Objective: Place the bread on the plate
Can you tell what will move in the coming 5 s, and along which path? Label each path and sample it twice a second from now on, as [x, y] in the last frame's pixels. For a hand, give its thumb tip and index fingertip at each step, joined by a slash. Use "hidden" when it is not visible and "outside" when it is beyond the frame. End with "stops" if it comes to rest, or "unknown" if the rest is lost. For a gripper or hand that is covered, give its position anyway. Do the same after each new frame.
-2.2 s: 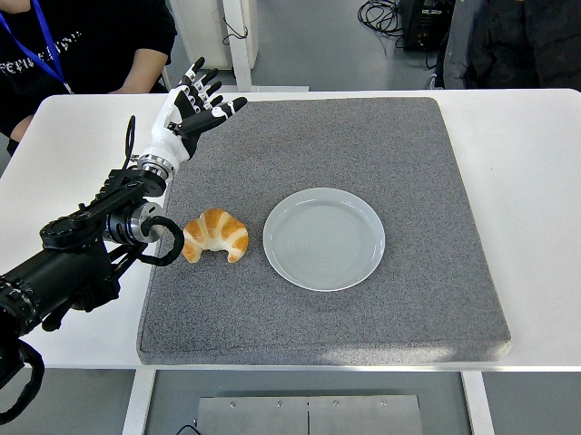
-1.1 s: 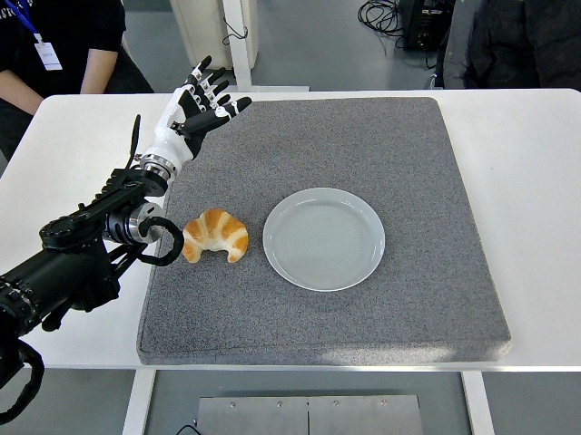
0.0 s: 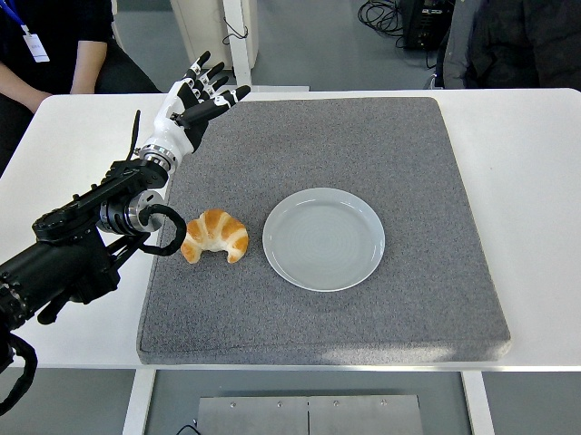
croissant: [215, 233] [215, 233] [215, 233] [215, 233] [215, 233] [215, 233] [215, 233] [215, 233] [215, 232] [216, 230] [209, 199]
black and white robot hand: [250, 89]/[209, 53] [237, 111]/[210, 54] [230, 164]/[225, 87] [220, 223]/[241, 142] [213, 251]/[244, 172] [217, 251]/[246, 175] [219, 253]/[247, 177] [222, 257]/[250, 183] [227, 255]/[252, 195] [229, 247]/[249, 220] [222, 214]/[242, 188]

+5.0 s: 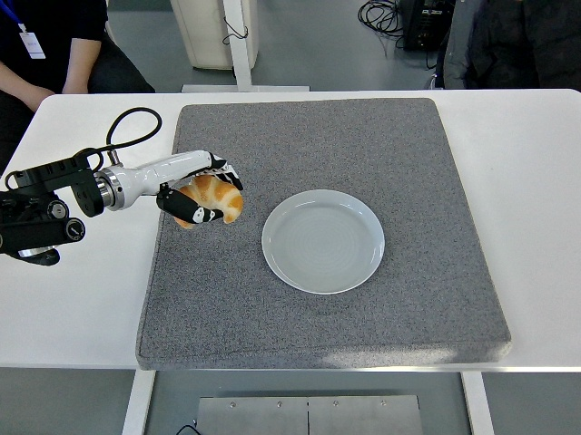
croissant: [209, 199] [191, 134] [214, 71] [314, 81] [356, 159] [348, 209] [325, 230] [316, 235] [313, 235] stops
black and white robot hand: [222, 214]/[242, 188] [207, 151]/[228, 123] [231, 92]/[253, 62] [328, 103]/[355, 76] [365, 180]/[396, 159] [355, 227]/[385, 210] [332, 246]/[360, 231] [324, 250]/[352, 235] [321, 250]/[349, 234] [321, 252]/[358, 223] [320, 255]/[364, 209]

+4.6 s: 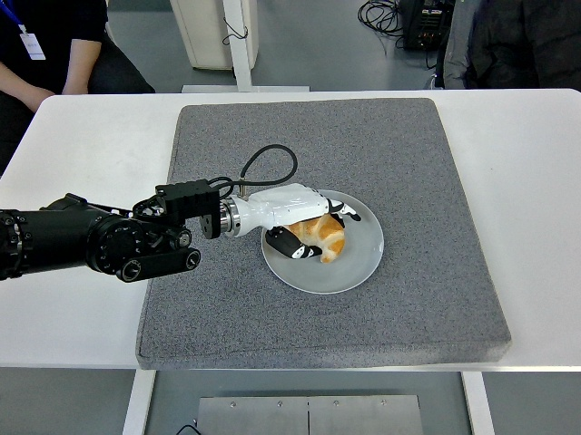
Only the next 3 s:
black and white robot hand: [321, 252]/[360, 219] [319, 256]/[365, 206] [322, 246]/[369, 176] [336, 171]/[357, 82] [314, 69]/[292, 0] [270, 36]/[227, 0] [236, 65]/[189, 26]

